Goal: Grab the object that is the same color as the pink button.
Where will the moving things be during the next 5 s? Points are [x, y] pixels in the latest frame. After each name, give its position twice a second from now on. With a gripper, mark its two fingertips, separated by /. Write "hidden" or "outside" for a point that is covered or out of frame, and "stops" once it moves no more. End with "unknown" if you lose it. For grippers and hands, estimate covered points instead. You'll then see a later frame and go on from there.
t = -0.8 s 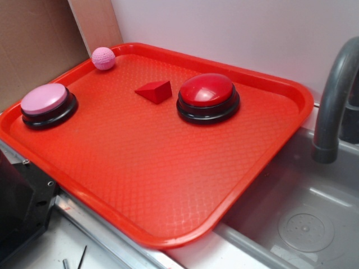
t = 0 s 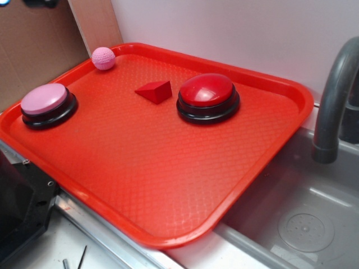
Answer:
pink golf ball: [104, 58] [104, 58] [104, 58] [104, 58] [104, 58] [104, 58] [104, 58] [104, 58] [107, 58] [108, 58] [94, 41]
robot's right gripper: [13, 5]/[51, 7] [30, 3]/outside [42, 15]/[85, 9] [60, 44]/[99, 33] [76, 56]/[112, 48] [77, 54]/[113, 46] [84, 57]/[117, 44] [93, 65]/[125, 53] [95, 66]/[123, 57] [101, 64]/[118, 59] [91, 48]/[109, 43]

